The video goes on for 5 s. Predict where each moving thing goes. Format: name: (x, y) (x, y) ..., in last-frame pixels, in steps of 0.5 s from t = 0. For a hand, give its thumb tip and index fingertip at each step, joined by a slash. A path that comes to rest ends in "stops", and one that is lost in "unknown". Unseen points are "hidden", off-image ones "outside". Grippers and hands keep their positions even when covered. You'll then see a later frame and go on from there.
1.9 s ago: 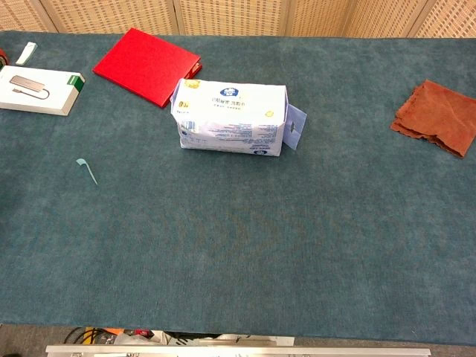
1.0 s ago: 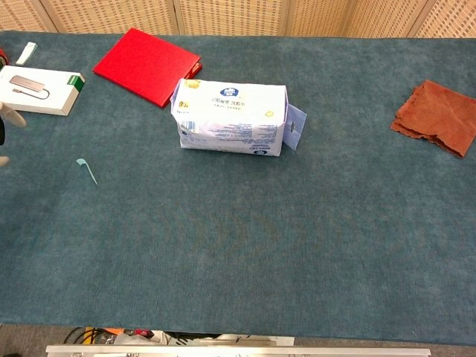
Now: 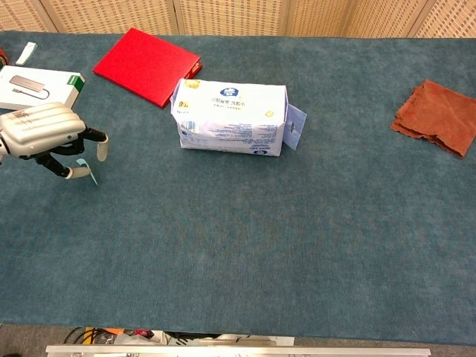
light blue plastic scraper: (87, 170) (87, 170) (87, 170) (87, 170) (88, 170) (89, 170) (88, 161) (114, 133) (157, 116) (194, 108) (212, 101)
left robot hand: (90, 170)/(101, 160) (91, 173)/(100, 164) (86, 176)/(95, 167) (89, 179)/(98, 171) (91, 183)/(95, 176) (96, 180)/(97, 176) (99, 167)/(99, 164) (126, 135)/(125, 132) (168, 115)/(167, 112) (208, 104)/(206, 101) (226, 98)/(224, 95)

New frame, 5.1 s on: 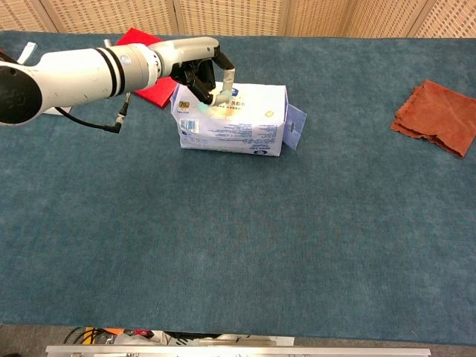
light blue plastic scraper: (213, 100) (214, 102) (214, 97) (215, 95) (216, 94) (216, 94) (216, 95) (215, 92) (212, 91) stops
left robot hand: (228, 97)/(226, 94) (229, 96)/(226, 94) (231, 91)/(228, 88) (227, 91)/(234, 91) (234, 92)/(245, 86) (216, 84)/(224, 97) (204, 78)/(210, 94) (193, 86)/(200, 103) (191, 89)/(199, 104) (187, 89)/(196, 104) (187, 86)/(197, 101)

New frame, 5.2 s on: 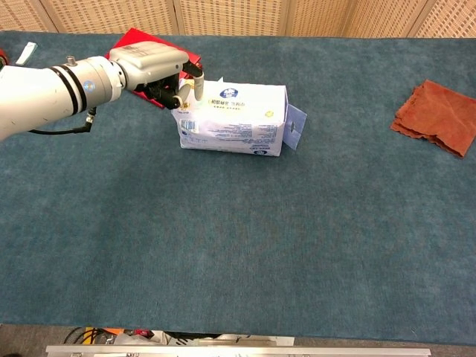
light blue plastic scraper: (209, 90) (212, 93) (216, 97) (216, 98) (213, 96) (215, 94) stops
left robot hand: (189, 85)/(199, 100) (194, 87)/(203, 102) (197, 89)/(205, 104) (196, 88)/(205, 103) (190, 87)/(199, 103) (186, 88)/(195, 102) (188, 91)/(197, 106) (194, 91)/(203, 107) (199, 86)/(208, 102) (178, 65)/(192, 77) (76, 64)/(88, 47)

